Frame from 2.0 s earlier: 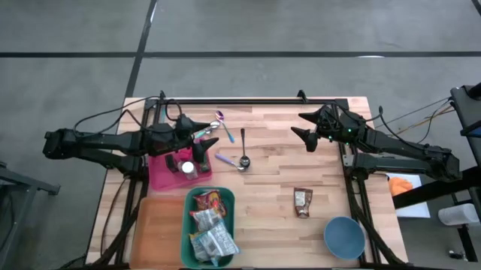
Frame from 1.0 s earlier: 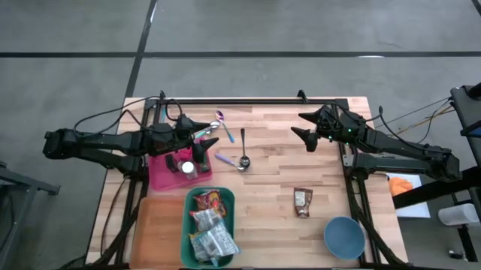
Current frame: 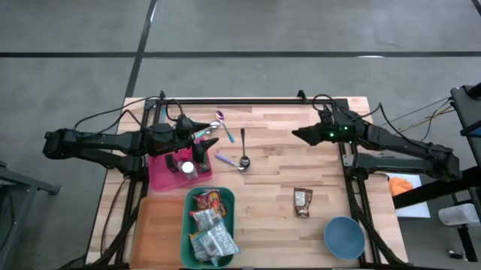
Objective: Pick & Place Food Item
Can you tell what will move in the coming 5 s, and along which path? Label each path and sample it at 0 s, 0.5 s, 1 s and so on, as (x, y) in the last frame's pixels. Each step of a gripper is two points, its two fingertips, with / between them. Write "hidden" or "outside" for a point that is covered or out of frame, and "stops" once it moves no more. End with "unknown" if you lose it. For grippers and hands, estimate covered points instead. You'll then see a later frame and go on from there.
brown snack packet: (303, 202) (303, 202) (303, 202) (303, 202) (303, 202) (303, 202) (303, 203) (303, 205) (302, 202) (297, 190) (289, 177)
robot's right gripper: (291, 132)/(297, 130) (291, 143)/(302, 143) (298, 169)/(313, 173) (299, 186)/(316, 191) (301, 195)/(318, 202) (299, 198)/(316, 204) (298, 199)/(314, 205) (303, 201)/(311, 203) (304, 200)/(306, 200) (300, 193)/(302, 193) (288, 172)/(290, 172)

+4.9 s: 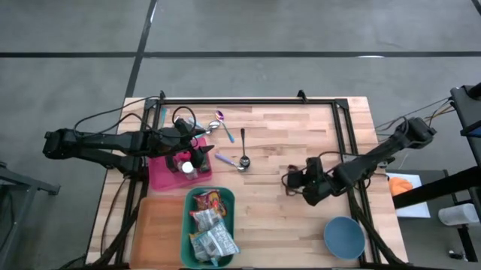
brown snack packet: (292, 180) (279, 165) (265, 158) (250, 157) (236, 151) (225, 143) (223, 135) (223, 131) (222, 131) (220, 132) (218, 133)
robot's left gripper: (206, 131)/(214, 146) (205, 132)/(213, 147) (205, 133)/(213, 147) (205, 133)/(213, 147) (205, 131)/(212, 147) (205, 131)/(213, 146) (204, 129)/(214, 142) (207, 130)/(216, 143) (210, 125)/(218, 140) (209, 122)/(218, 136) (211, 123)/(218, 135)
robot's right gripper: (291, 177)/(293, 177) (278, 159)/(279, 158) (262, 155)/(263, 153) (247, 161)/(248, 158) (233, 150)/(233, 147) (222, 142)/(222, 140) (221, 130)/(222, 128) (223, 127)/(224, 125) (218, 124)/(219, 122) (216, 129)/(217, 127) (215, 132)/(216, 130)

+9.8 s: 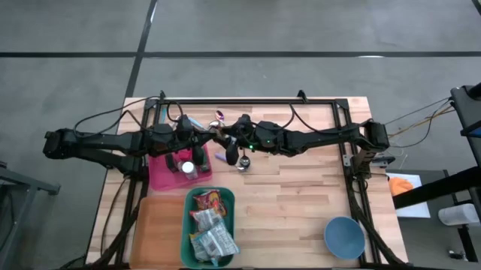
brown snack packet: (216, 133) (217, 131) (217, 131) (214, 132) (204, 136) (187, 146) (169, 155) hidden hidden hidden (171, 149)
robot's left gripper: (215, 133)/(215, 133) (215, 133)/(215, 133) (215, 132)/(215, 132) (213, 131)/(213, 131) (198, 134)/(198, 134) (166, 146)/(166, 146) (159, 152)/(159, 152) (159, 147)/(159, 147) (159, 146)/(159, 146) (166, 142)/(166, 142) (168, 145)/(168, 145)
robot's right gripper: (213, 136)/(217, 130) (213, 137)/(217, 128) (222, 132)/(229, 124) (243, 139)/(250, 130) (252, 138)/(259, 130) stops

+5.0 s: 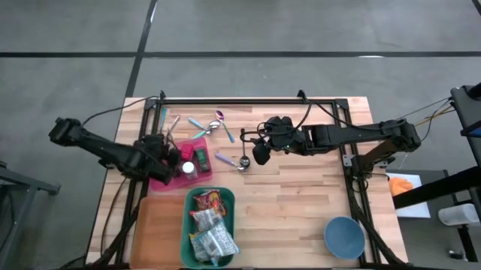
robot's left gripper: (168, 145)/(168, 145) (172, 143)/(172, 143) (175, 149)/(175, 149) (175, 149)/(178, 150) (173, 147)/(180, 149) (173, 143)/(180, 144) (178, 133)/(184, 137) (178, 130)/(183, 137) (180, 128)/(184, 134) (177, 115)/(182, 119) (180, 110)/(189, 113)

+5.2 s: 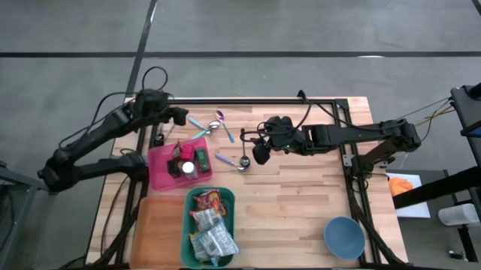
robot's left gripper: (178, 109)/(188, 111) (171, 118)/(183, 121) (166, 118)/(178, 123) (166, 125)/(178, 131) (168, 125)/(179, 131) (168, 126)/(180, 131) (170, 125)/(181, 130) (168, 128)/(180, 132) (169, 130)/(182, 130) (175, 135)/(188, 134) (173, 139)/(186, 137)

